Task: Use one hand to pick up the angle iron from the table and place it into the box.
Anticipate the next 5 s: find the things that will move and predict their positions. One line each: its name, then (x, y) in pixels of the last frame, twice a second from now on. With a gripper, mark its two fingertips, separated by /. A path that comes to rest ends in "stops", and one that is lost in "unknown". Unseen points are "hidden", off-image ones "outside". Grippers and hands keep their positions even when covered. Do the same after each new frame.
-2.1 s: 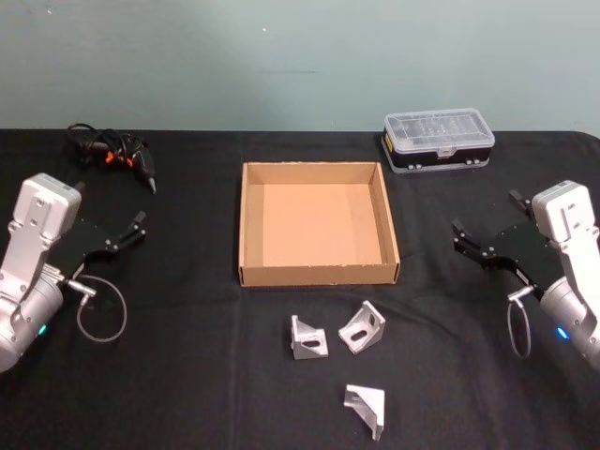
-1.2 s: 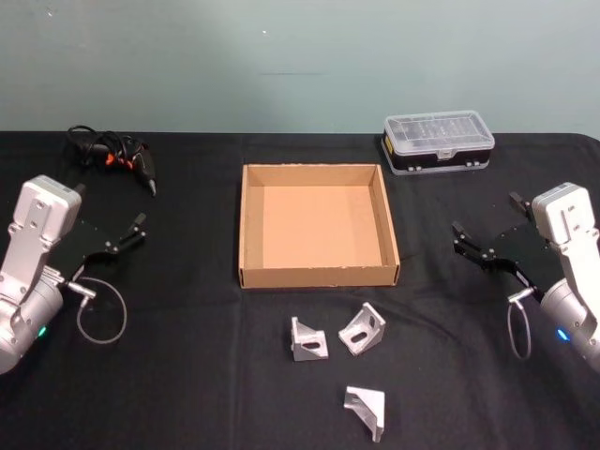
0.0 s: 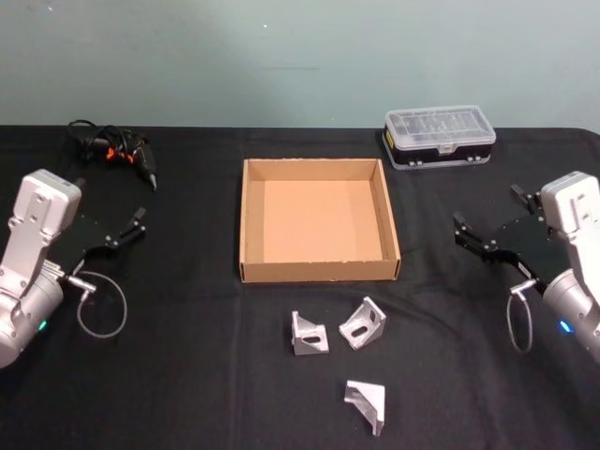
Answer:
silver angle bracket: (363, 326) (363, 326) (363, 326) (363, 326) (363, 326) (363, 326) (363, 326) (363, 326) (363, 326) (362, 330) (363, 303)
robot's right gripper: (459, 220)/(513, 193) (448, 215)/(501, 184) (415, 251)/(459, 215) (392, 280)/(431, 248) (365, 325)/(401, 290) (359, 326)/(394, 293) (355, 327)/(390, 293) (352, 330)/(388, 297) (360, 331)/(385, 307) (367, 324)/(376, 316) (369, 318)/(373, 314)

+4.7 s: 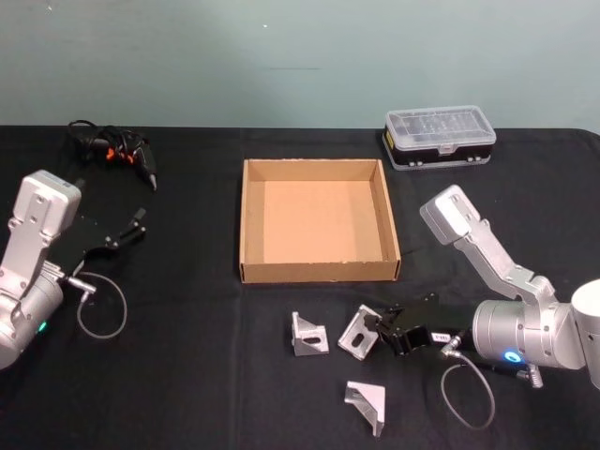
silver angle bracket: (362, 332) (364, 284) (367, 237) (364, 217) (357, 230) (356, 241) stops
robot's right gripper: (371, 322)/(374, 318) (370, 297)/(374, 294) (379, 211)/(383, 207) (372, 207)/(377, 203) (363, 223)/(367, 220) (360, 226)/(364, 223) (354, 227)/(372, 211) (356, 226)/(391, 193) (380, 237)/(416, 195) (388, 323)/(406, 266) (402, 400)/(406, 335)

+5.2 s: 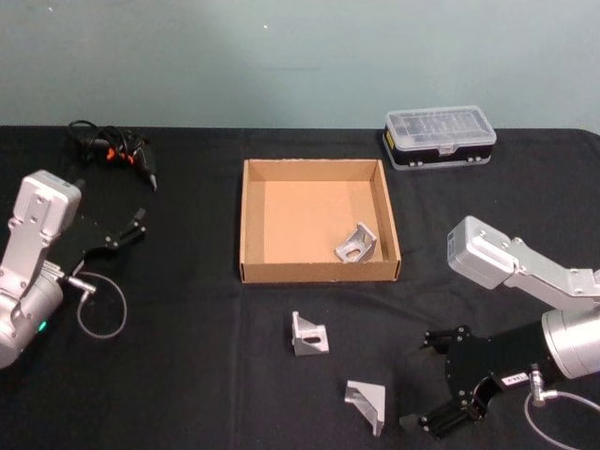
silver angle bracket: (367, 407) (367, 407) (367, 407) (367, 407) (367, 407) (367, 407) (367, 401) (365, 304) (348, 224) (325, 210) (316, 222)
robot's right gripper: (408, 424)/(410, 357) (394, 433)/(396, 367) (380, 432)/(381, 367) (379, 437)/(380, 372) (375, 436)/(376, 373) (372, 427)/(374, 377) (372, 419)/(373, 386) (369, 316)/(380, 286) (338, 240)/(354, 215) (318, 225)/(335, 203) (308, 237)/(324, 216)

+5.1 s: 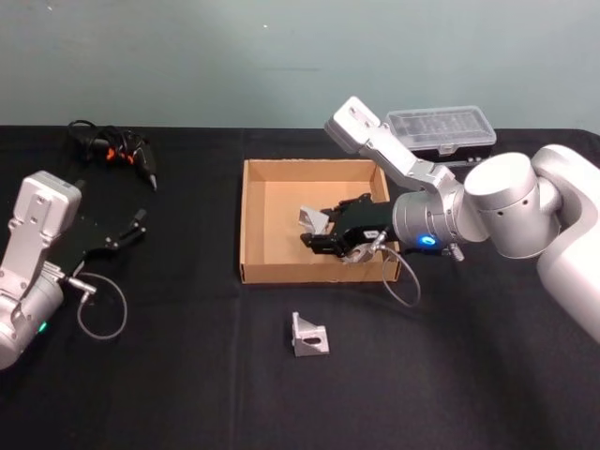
silver angle bracket: (314, 224) (314, 237) (314, 247) stops
robot's right gripper: (307, 240)/(323, 219) (305, 248)/(321, 226) (302, 241)/(332, 202) (313, 238)/(343, 192) (333, 296)/(353, 239) (325, 357)/(335, 296) (317, 366)/(326, 307) (305, 360)/(314, 304) (301, 363)/(310, 309) (291, 363)/(300, 308) (286, 360)/(294, 311)

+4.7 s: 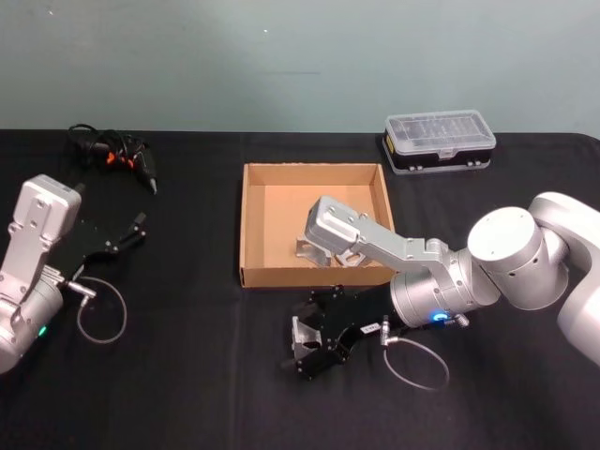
silver angle bracket: (308, 337) (308, 335) (307, 327) (322, 271) (330, 223) (328, 201) (327, 186) (333, 197) (340, 208) (342, 215) (341, 217)
robot's right gripper: (289, 364)/(298, 309) (285, 356)/(291, 316) (286, 349)/(290, 323) (293, 284)/(303, 258) (314, 209)/(331, 190) (309, 180)/(329, 167) (303, 175)/(322, 164) (307, 196)/(326, 185) (316, 207)/(335, 196) (310, 207)/(343, 187) (305, 192)/(346, 163)

